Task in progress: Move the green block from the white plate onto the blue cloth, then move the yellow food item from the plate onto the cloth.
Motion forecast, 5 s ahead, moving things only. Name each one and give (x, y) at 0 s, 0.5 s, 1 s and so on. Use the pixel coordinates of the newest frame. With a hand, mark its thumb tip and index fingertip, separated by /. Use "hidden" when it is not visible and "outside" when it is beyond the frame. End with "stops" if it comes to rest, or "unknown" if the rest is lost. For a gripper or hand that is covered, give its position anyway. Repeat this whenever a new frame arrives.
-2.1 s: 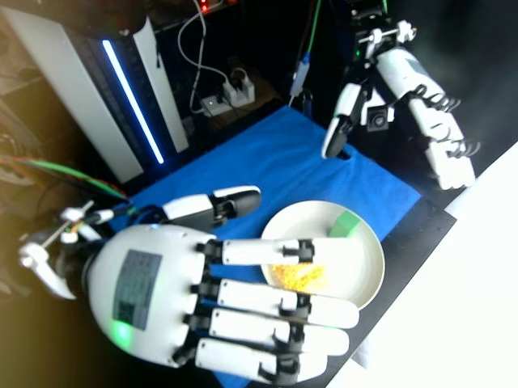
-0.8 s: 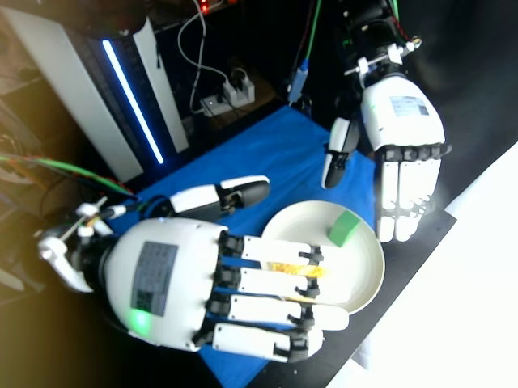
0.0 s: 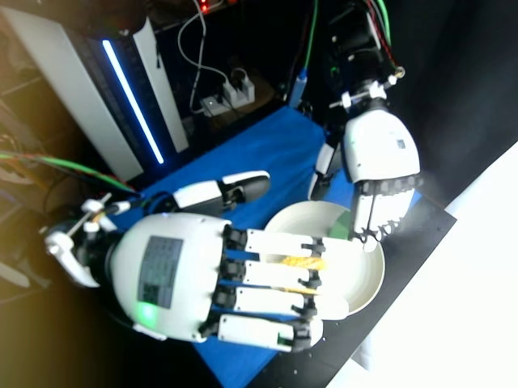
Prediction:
green block: (344, 228) (344, 228) (345, 226) (350, 219) (354, 212) (343, 196) (320, 167) (307, 156) (290, 159) stops
left robot hand: (269, 181)/(362, 249) (270, 178)/(358, 241) (269, 177)/(355, 239) (269, 174)/(356, 236) (269, 172)/(356, 233) (268, 172)/(352, 234) (269, 170)/(349, 231) (268, 172)/(344, 231) stops
right robot hand: (314, 200)/(356, 245) (318, 209)/(359, 247) (332, 216)/(350, 238) (336, 212)/(356, 234) (340, 208)/(361, 230) (329, 189)/(343, 206) (306, 161)/(308, 172) (292, 147)/(289, 161) (280, 148)/(281, 160) (278, 150)/(280, 164) (274, 150)/(274, 179)

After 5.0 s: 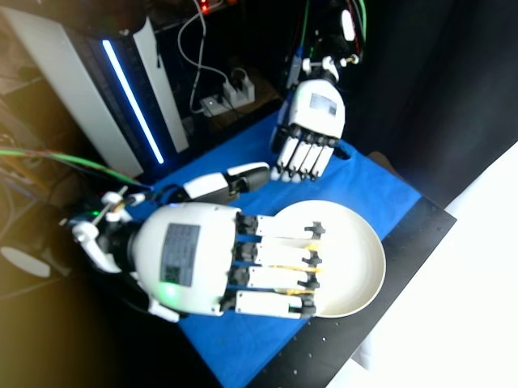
yellow food item: (300, 276) (300, 276) (300, 276) (300, 276) (300, 276) (300, 276) (300, 276) hidden hidden hidden (293, 231)
left robot hand: (269, 172)/(343, 232) (276, 185)/(354, 242) (283, 198)/(364, 253) (294, 205)/(371, 249) (305, 212)/(379, 246) (308, 222)/(380, 245) (299, 237)/(373, 251) (293, 247)/(361, 256) (290, 253)/(344, 260) (287, 260)/(326, 264) (283, 236)/(317, 236)
right robot hand: (274, 150)/(274, 179) (282, 141)/(308, 174) (290, 133)/(341, 169) (309, 138)/(370, 171) (328, 143)/(400, 174) (339, 146)/(417, 175) (338, 146)/(416, 175) (337, 146)/(415, 176) (336, 146)/(413, 176) (334, 145)/(411, 176) (331, 147)/(412, 181)

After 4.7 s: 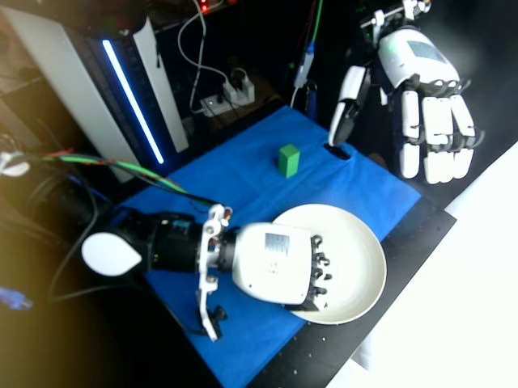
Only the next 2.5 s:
yellow food item: hidden (293, 231) (254, 200) (233, 195) (232, 189) hidden
left robot hand: (287, 262)/(317, 265) (281, 218)/(317, 217) (244, 187)/(273, 183) (223, 184)/(251, 179) (224, 169)/(278, 147) (217, 157)/(289, 125)
right robot hand: (333, 145)/(409, 177) (330, 148)/(414, 184) (332, 153)/(405, 190) (329, 152)/(402, 192) (326, 151)/(400, 191) (310, 129)/(399, 155)

